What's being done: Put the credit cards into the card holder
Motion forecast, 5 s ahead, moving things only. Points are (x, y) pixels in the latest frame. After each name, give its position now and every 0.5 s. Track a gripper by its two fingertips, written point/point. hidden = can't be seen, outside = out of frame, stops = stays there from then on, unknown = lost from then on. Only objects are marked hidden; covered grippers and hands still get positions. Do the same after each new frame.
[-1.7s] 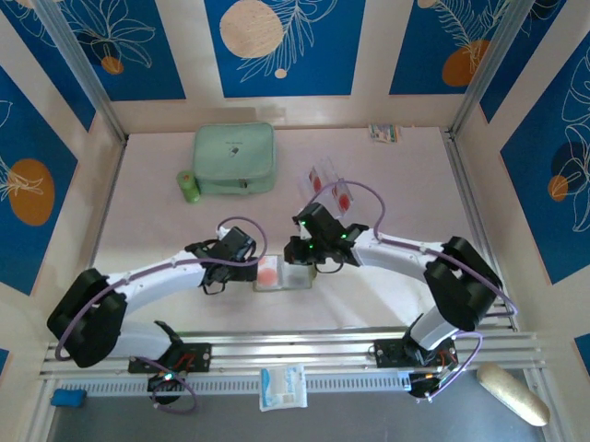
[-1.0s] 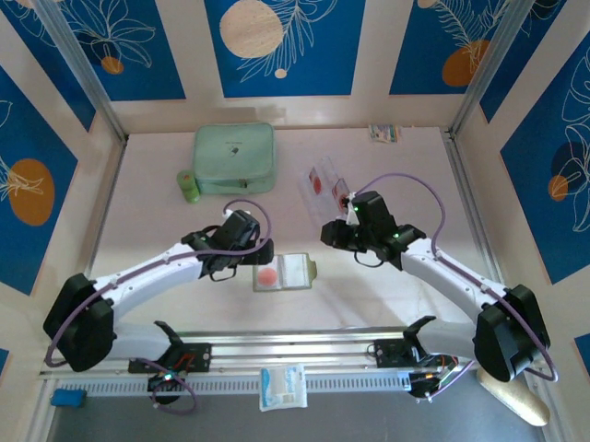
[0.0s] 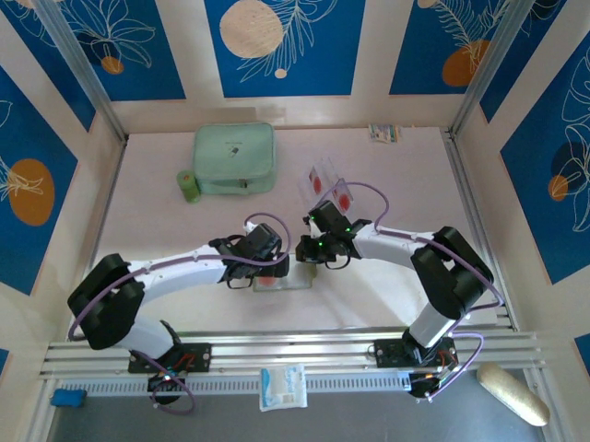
robot's left gripper: (249, 262)/(281, 264) (248, 263)/(280, 264) (248, 263)/(280, 265) (249, 263)/(281, 265) (248, 268)/(279, 270) (247, 270)/(278, 272) (246, 270)/(278, 272) (241, 265)/(274, 268) (226, 265)/(259, 267) stops
robot's right gripper: (299, 256)/(302, 256) (298, 255)/(301, 255) (299, 258)/(301, 258) (293, 259)/(294, 259) (291, 259)/(292, 259) (290, 254)/(298, 255) (290, 255)/(299, 257) (282, 258)/(293, 260) (262, 256)/(275, 258) (258, 261)/(271, 263) (260, 256)/(273, 259)

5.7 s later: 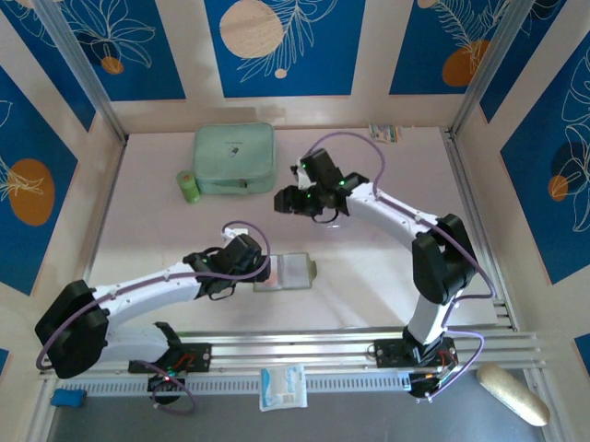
red and white credit card: hidden (315, 180) (315, 180) (315, 180) (316, 182) (314, 179) (307, 189) (295, 232) (288, 260) stops
robot's right gripper: (278, 207)/(292, 209) (304, 165)/(316, 164) (310, 165)/(319, 163) (314, 173)/(320, 171) (316, 176)/(319, 175) (315, 174)/(315, 174) (309, 160)/(310, 160) (302, 220)/(303, 220) (295, 253)/(295, 253) stops

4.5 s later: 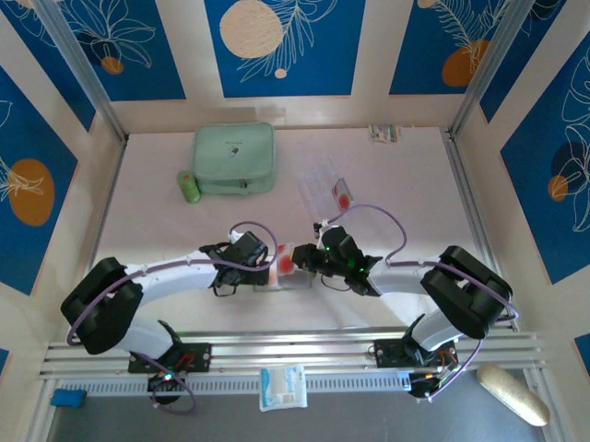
robot's right gripper: (293, 253)/(293, 253) (293, 254)/(294, 254) (292, 256)/(293, 256) (295, 259)/(295, 259) (294, 259)/(294, 260) (293, 258)/(293, 259) (291, 259)/(292, 259) (293, 263)/(293, 263) stops

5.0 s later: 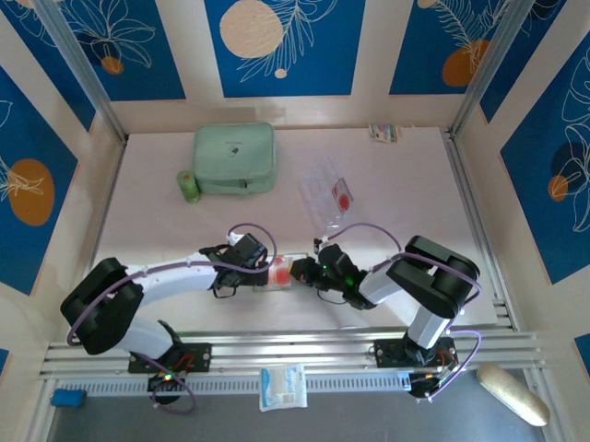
red and white credit card: (283, 271) (282, 271) (281, 271) (279, 271) (274, 271) (269, 272) (267, 273) stops
robot's left gripper: (227, 271)/(259, 272) (226, 271)/(258, 272) (222, 265)/(255, 266) (215, 268)/(248, 268) (213, 273)/(246, 274) (212, 272)/(245, 272) (208, 272)/(241, 271) (210, 274)/(243, 275) (208, 274)/(241, 274) (201, 268)/(236, 266) (220, 261)/(253, 259)
robot's right gripper: (291, 267)/(292, 267) (286, 267)/(286, 267) (291, 262)/(299, 264) (288, 263)/(289, 263) (280, 267)/(281, 267) (275, 267)/(275, 267) (279, 270)/(280, 270) (277, 275)/(277, 275) (275, 274)/(275, 274) (273, 267)/(274, 267) (285, 262)/(285, 262)

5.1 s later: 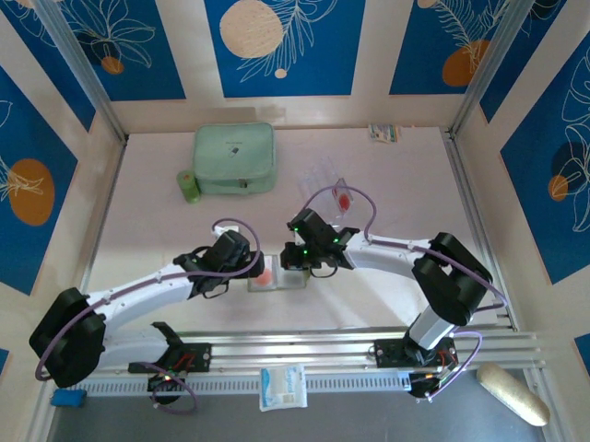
robot's left gripper: (223, 261)/(255, 259) (232, 262)/(263, 260) (234, 263)/(265, 260) (236, 264)/(266, 260) (242, 265)/(271, 262) (245, 266)/(274, 262) (246, 265)/(274, 261) (248, 264)/(277, 260) (252, 261)/(280, 256) (258, 251)/(283, 246) (260, 251)/(284, 244)
robot's right gripper: (285, 262)/(285, 262) (285, 264)/(285, 264) (289, 264)/(290, 264) (296, 272)/(296, 272) (294, 271)/(295, 271) (294, 271)/(295, 271) (294, 270)/(294, 270) (294, 270)/(294, 270) (294, 270)/(294, 270) (299, 264)/(299, 264) (309, 263)/(318, 264)

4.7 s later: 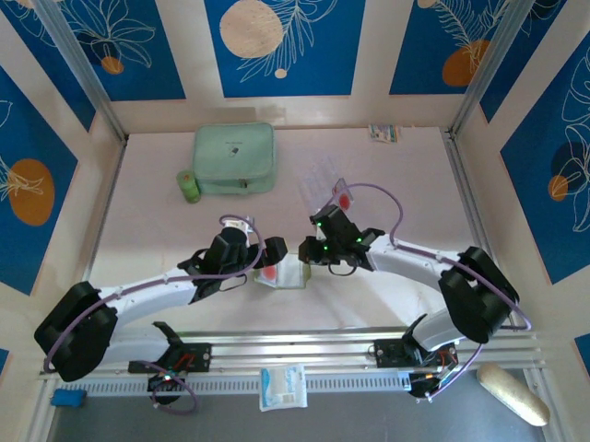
red and white credit card: (268, 269) (276, 268) (280, 267) hidden hidden hidden hidden hidden hidden hidden hidden
robot's left gripper: (259, 250)/(284, 245) (265, 251)/(289, 245) (288, 257)/(314, 254) (292, 265)/(320, 264) (275, 222)/(303, 217) (230, 238)/(262, 233) (239, 253)/(270, 252) (256, 261)/(287, 265) (253, 265)/(284, 270) stops
robot's right gripper: (302, 254)/(305, 254) (312, 264)/(320, 265) (333, 253)/(342, 256) (344, 261)/(353, 264) (318, 261)/(324, 263) (284, 251)/(287, 251) (297, 267)/(297, 267) (300, 270)/(300, 270) (310, 259)/(315, 260) (308, 263)/(315, 264) (312, 264)/(313, 264)

